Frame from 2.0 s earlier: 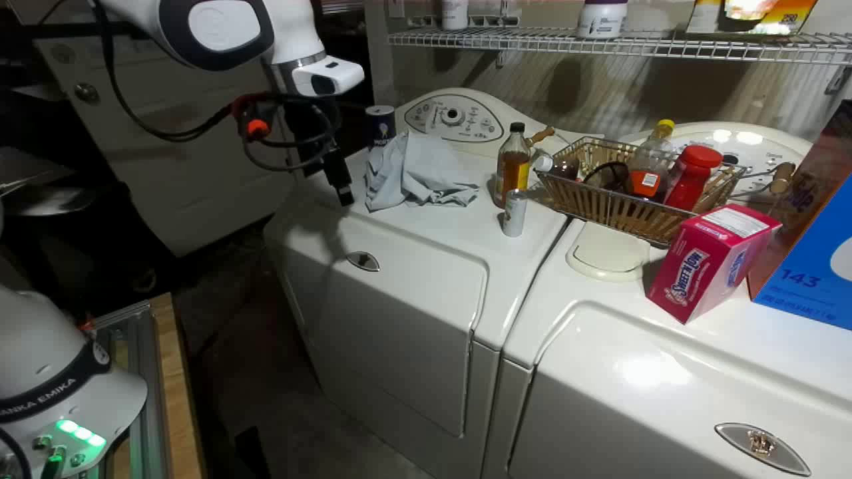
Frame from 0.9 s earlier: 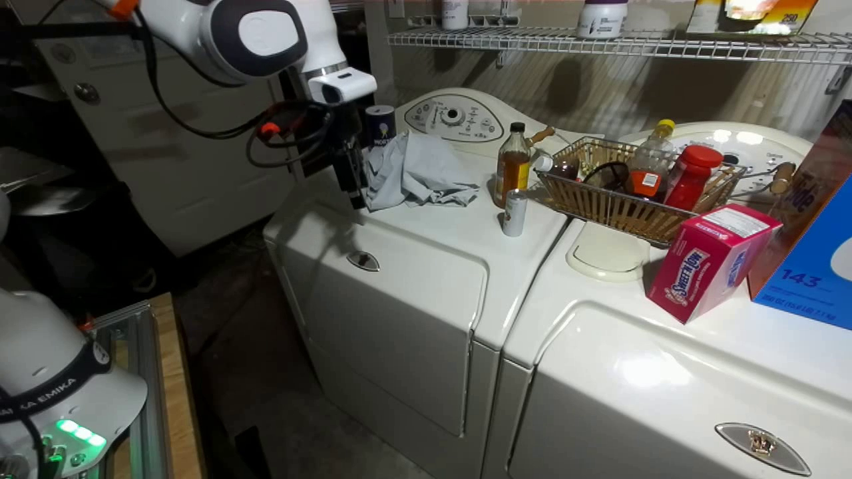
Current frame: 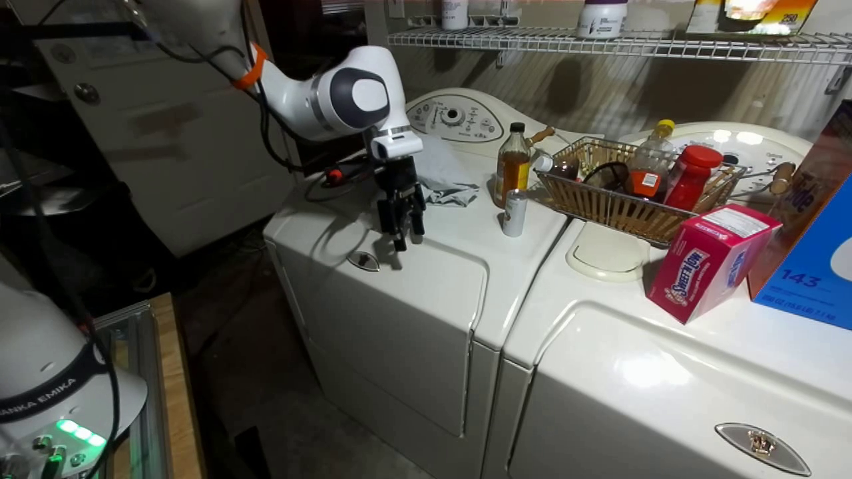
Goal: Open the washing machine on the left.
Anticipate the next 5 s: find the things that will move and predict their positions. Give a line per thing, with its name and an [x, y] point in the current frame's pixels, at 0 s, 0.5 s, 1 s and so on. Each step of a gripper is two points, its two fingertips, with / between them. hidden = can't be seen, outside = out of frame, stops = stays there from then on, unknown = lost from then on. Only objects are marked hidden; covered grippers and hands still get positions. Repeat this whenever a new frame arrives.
gripper: [404, 249]/[421, 234] [418, 257]/[436, 242] [419, 266]/[438, 252] [417, 269]/[434, 254] [418, 271]/[430, 254] [409, 286]/[418, 264] [410, 287]/[418, 263] [412, 276]/[422, 252] [418, 265]/[429, 239] [416, 271]/[427, 244] [417, 274]/[429, 249]

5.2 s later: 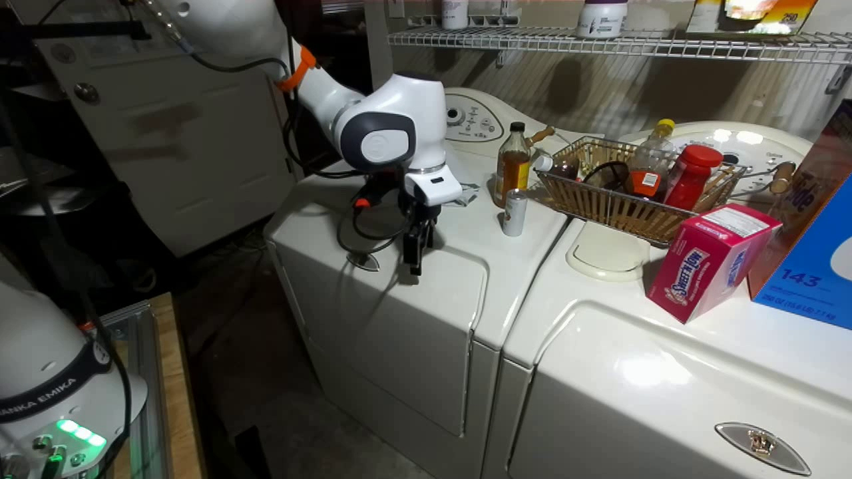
gripper: [418, 274]/[429, 249] [419, 278]/[429, 254] [418, 279]/[425, 255] [408, 286]/[414, 263] [410, 280]/[413, 251] [409, 265]/[411, 237] [410, 271]/[412, 242] [412, 277]/[416, 249] [422, 277]/[428, 253] [433, 275]/[440, 255] [432, 271]/[441, 255]

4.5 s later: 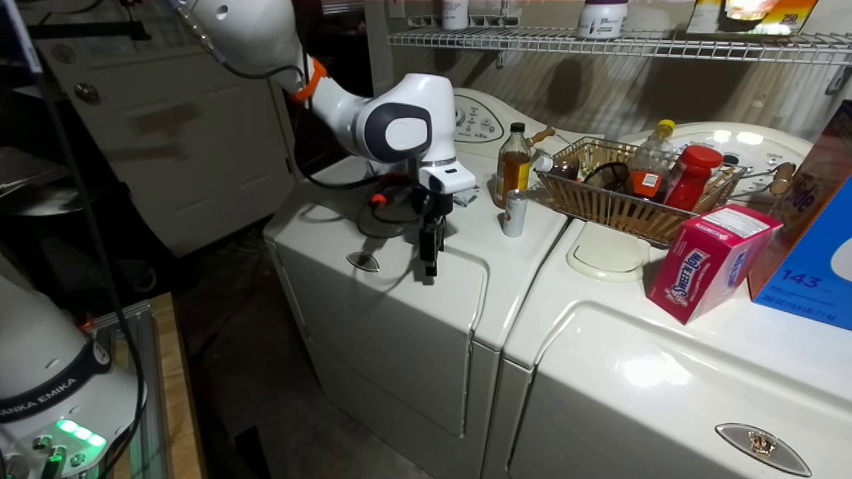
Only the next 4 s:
white washing machine door: [379, 309] [379, 309] [370, 325] [347, 341] [343, 344] [342, 345] [335, 347] [325, 349] [315, 351]
gripper: [433, 275]/[440, 255] [432, 271]/[441, 255] [431, 279]/[442, 263] [402, 382]/[425, 362] [406, 371]/[427, 351] [421, 334]/[441, 314] [432, 301]/[438, 279] [429, 265]/[417, 243] [413, 229]/[392, 211]

